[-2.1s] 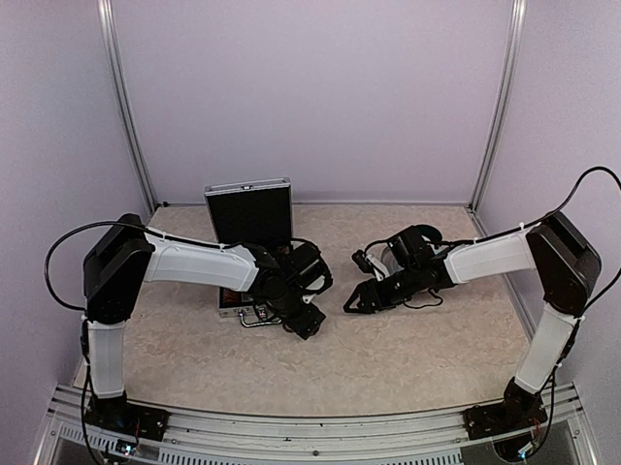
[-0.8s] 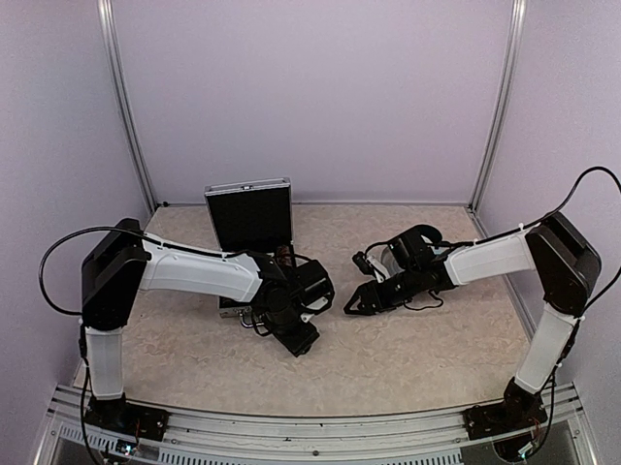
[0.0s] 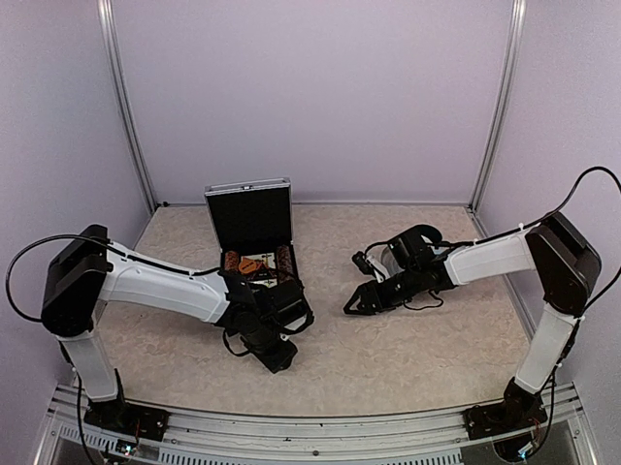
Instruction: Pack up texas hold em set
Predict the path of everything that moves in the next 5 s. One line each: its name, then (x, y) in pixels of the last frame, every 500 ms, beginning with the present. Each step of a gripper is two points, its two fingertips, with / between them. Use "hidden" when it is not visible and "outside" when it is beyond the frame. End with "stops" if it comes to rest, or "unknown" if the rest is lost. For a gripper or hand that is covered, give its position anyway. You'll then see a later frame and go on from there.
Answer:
robot's left gripper: (274, 357)/(286, 368) (260, 367)/(277, 381) (263, 368)/(278, 383) (265, 369)/(277, 381) (267, 367)/(278, 379) (281, 359)/(292, 371) (286, 348)/(298, 359) (288, 341)/(301, 351) stops
robot's right gripper: (345, 311)/(358, 309) (345, 311)/(358, 309) (345, 310)/(358, 308) (345, 310)/(358, 309) (345, 310)/(358, 308) (344, 311)/(357, 309) (329, 317)/(339, 317) (313, 330)/(320, 333) (304, 336)/(309, 340) (298, 340)/(301, 343) (298, 343)/(298, 343)

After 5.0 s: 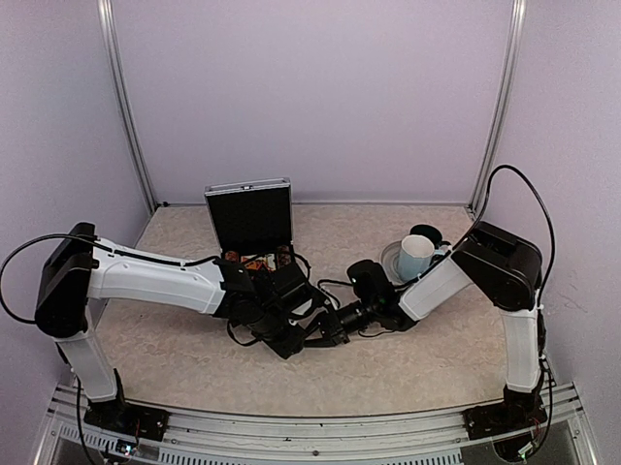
red and white poker chip: hidden (300, 315) (281, 277) hidden hidden hidden hidden hidden hidden hidden hidden
robot's left gripper: (287, 339)/(300, 350) (269, 321)/(299, 343) (217, 277)/(251, 281) (181, 265)/(211, 256) (178, 266)/(207, 256) (179, 266)/(207, 256) (179, 267)/(208, 256) (181, 268)/(209, 258) (181, 270)/(210, 260) (182, 275)/(210, 266) (185, 260)/(212, 249)
robot's right gripper: (298, 343)/(298, 343) (305, 325)/(305, 325) (283, 277)/(283, 277) (243, 289)/(243, 289) (232, 292)/(232, 292) (232, 297)/(232, 296) (232, 296)/(232, 296) (234, 302)/(234, 301) (233, 304)/(234, 299) (237, 312)/(238, 302) (259, 289)/(265, 271)

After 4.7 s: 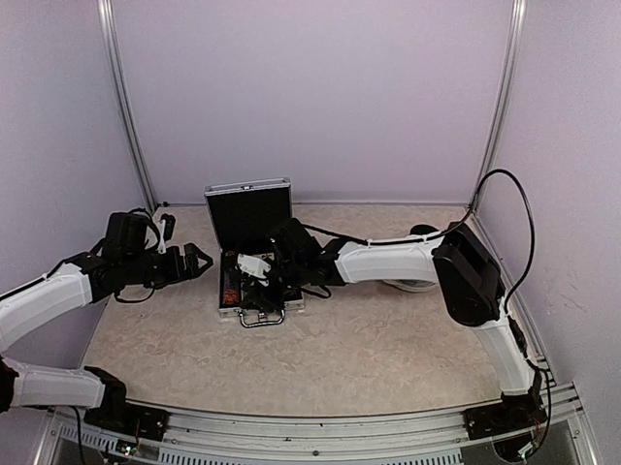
aluminum poker case: (255, 252) (255, 252) (255, 252) (256, 261) (259, 278) (259, 279) (259, 279) (273, 280) (279, 280) stops
robot's left gripper: (183, 270)/(211, 261) (190, 231)/(216, 218) (193, 171)/(221, 158) (214, 191)/(240, 181) (204, 204)/(230, 194) (195, 242)/(222, 232) (210, 278)/(236, 266) (232, 293)/(260, 285) (223, 294)/(258, 291) (220, 289)/(257, 290) (215, 285)/(253, 288)
robot's right gripper: (243, 306)/(246, 289) (287, 277)/(296, 259) (300, 270)/(311, 254) (315, 289)/(328, 274) (319, 289)/(332, 275) (313, 286)/(329, 273) (294, 298)/(312, 290) (299, 282)/(317, 277) (325, 285)/(343, 281) (314, 315)/(330, 312) (304, 311)/(318, 310)

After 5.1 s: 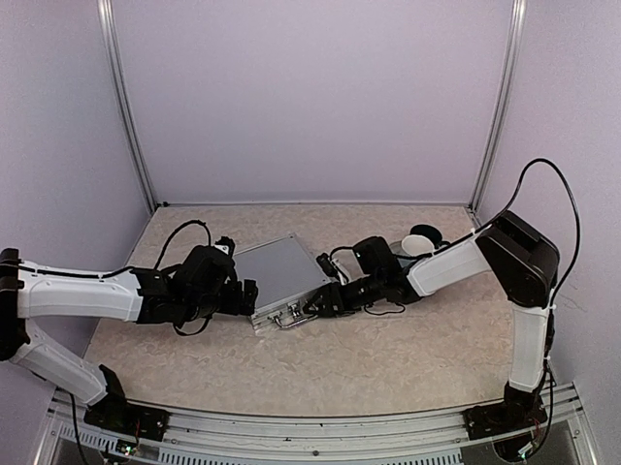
robot's left gripper: (218, 286)/(256, 291) (228, 285)/(267, 294) (238, 292)/(278, 306) (224, 292)/(265, 302) (221, 291)/(262, 302) (219, 291)/(260, 302) stops
robot's right gripper: (303, 311)/(316, 311) (298, 294)/(307, 295) (309, 304)/(320, 304) (295, 326)/(308, 323) (289, 321)/(304, 317) (284, 322)/(297, 319) (286, 322)/(297, 321) (286, 323)/(297, 321) (287, 323)/(298, 322) (286, 321)/(296, 320) (281, 313)/(292, 312)

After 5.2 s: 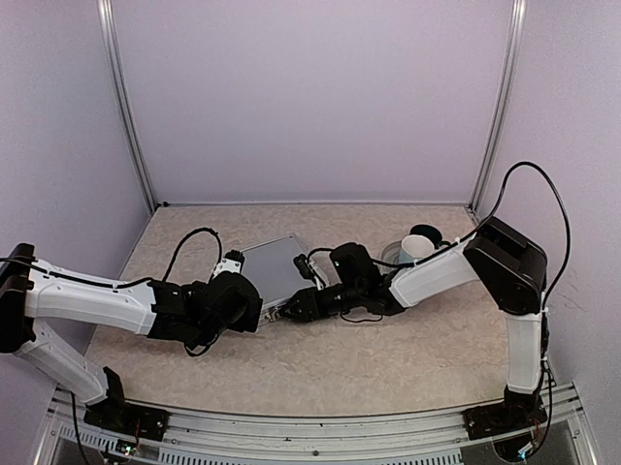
robot's left gripper: (214, 292)/(255, 302) (213, 291)/(254, 302) (213, 291)/(254, 302) (207, 281)/(249, 288) (191, 275)/(232, 276) (190, 271)/(230, 271) (193, 273)/(233, 273) (194, 276)/(233, 276) (193, 275)/(233, 275) (186, 270)/(225, 268) (174, 245)/(213, 240)
robot's right gripper: (281, 312)/(292, 311) (285, 314)/(297, 313) (288, 314)/(302, 311) (298, 306)/(313, 291) (286, 300)/(301, 268) (288, 314)/(297, 278) (289, 313)/(296, 276) (291, 314)/(297, 276) (294, 314)/(300, 276) (307, 290)/(322, 252) (357, 242)/(387, 217)

